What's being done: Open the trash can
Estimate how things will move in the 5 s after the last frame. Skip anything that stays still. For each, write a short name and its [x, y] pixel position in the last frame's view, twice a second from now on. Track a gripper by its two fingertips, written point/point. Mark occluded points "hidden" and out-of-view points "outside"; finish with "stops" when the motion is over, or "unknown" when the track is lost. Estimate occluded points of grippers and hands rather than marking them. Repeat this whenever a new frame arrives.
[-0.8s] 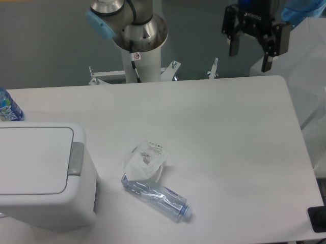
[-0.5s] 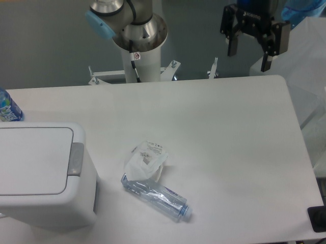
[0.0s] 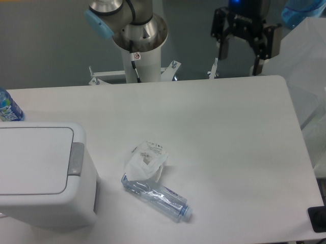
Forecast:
gripper: [252, 80]/[218, 66] [228, 110]/[187, 100] [184, 140]/[139, 133] [141, 157]/[97, 151] [131, 167]/[88, 162] [130, 170]/[87, 165] [128, 172]/[86, 168] [120, 175]/[78, 171] [120, 177]/[78, 173] [120, 177]/[78, 173] [118, 177]/[76, 173]

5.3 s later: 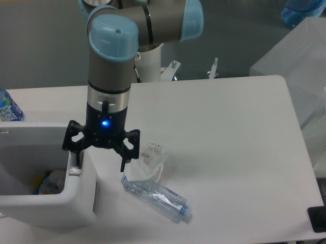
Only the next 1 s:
gripper: [118, 178]/[77, 174] [121, 177]/[75, 171] [180, 174]/[134, 168]

